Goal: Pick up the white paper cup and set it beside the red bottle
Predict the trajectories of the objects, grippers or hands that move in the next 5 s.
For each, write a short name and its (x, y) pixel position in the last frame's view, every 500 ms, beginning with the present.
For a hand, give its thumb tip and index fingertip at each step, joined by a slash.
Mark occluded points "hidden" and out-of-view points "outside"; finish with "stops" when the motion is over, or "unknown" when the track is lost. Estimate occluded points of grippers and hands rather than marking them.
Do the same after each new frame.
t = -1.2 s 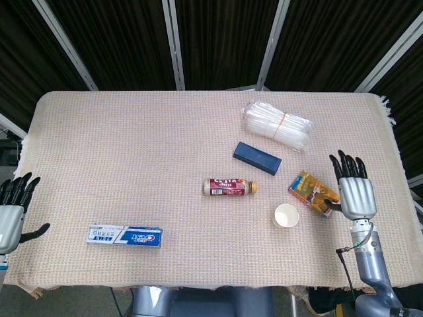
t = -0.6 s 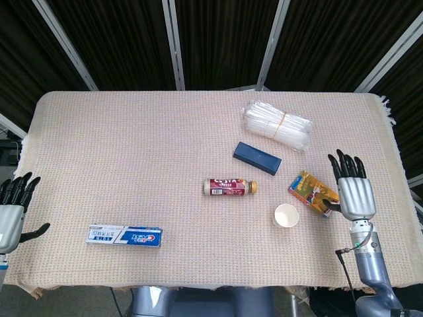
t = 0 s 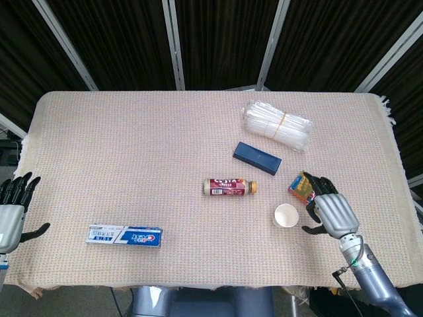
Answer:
white paper cup: (286, 216) (286, 216) (286, 216) (284, 216) (275, 215) (266, 210) (269, 205) (275, 199) (275, 200) (268, 201) (255, 198)
right robot hand: (302, 227)/(305, 174) (287, 241)/(276, 196) (285, 235)/(275, 199) (285, 231)/(278, 202) (275, 227)/(271, 203) (266, 221)/(265, 199) (268, 219)/(265, 193) (272, 217)/(266, 186) (269, 214)/(265, 192) (261, 213)/(259, 194) (246, 207)/(250, 189)

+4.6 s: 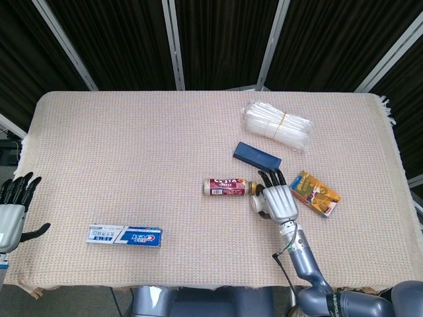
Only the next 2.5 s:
white paper cup: (266, 201) (253, 198) (255, 196) (263, 197) (266, 199) (266, 199)
right robot hand: (259, 213)/(257, 194) (243, 206)/(248, 188) (247, 203)/(254, 186) (259, 202)/(267, 182) (265, 204)/(280, 168) (290, 197)/(302, 153)

